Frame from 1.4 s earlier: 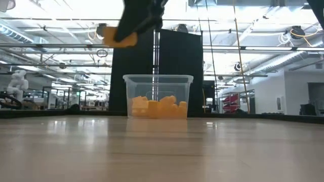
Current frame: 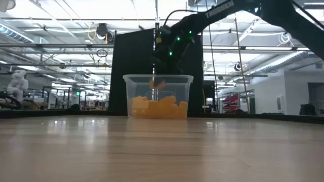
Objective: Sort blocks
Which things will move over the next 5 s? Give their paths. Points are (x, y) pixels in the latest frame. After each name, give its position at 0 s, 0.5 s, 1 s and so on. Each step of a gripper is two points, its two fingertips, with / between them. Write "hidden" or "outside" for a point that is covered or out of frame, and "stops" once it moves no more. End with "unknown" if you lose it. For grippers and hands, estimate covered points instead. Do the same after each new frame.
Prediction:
orange block: (157, 84) (156, 96) (153, 99) stops
robot's left gripper: outside outside outside outside outside outside outside outside (76, 8)/(76, 8) (76, 12)/(76, 12) (69, 25)/(69, 25)
robot's right gripper: (154, 84)/(158, 85) (155, 89)/(160, 90) (157, 57)/(162, 60) outside outside outside outside outside outside outside outside

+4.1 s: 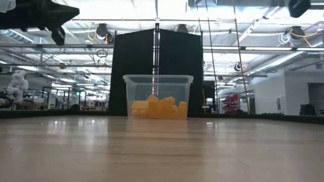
robot's left gripper: (77, 10)/(77, 10) (76, 12)/(76, 12) (67, 28)/(67, 28) (71, 36)/(71, 36) stops
robot's right gripper: outside outside outside/(265, 3) (277, 11)/(260, 25) (267, 36)/(254, 45) (251, 53)/(245, 60) stops

